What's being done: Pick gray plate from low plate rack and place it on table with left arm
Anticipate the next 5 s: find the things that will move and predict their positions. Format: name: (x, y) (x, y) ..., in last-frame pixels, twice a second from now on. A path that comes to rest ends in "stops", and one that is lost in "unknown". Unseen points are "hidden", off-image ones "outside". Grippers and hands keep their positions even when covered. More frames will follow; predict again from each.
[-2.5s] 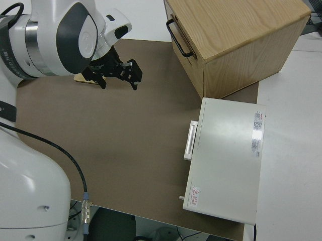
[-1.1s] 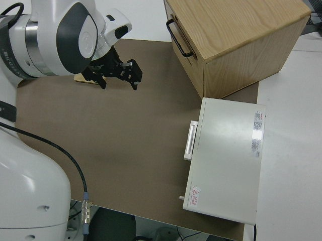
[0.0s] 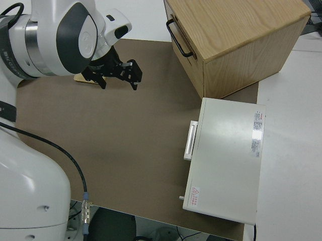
gray plate: hidden hidden hidden (10, 133) (15, 134) (18, 135) (20, 135) (21, 136) stops

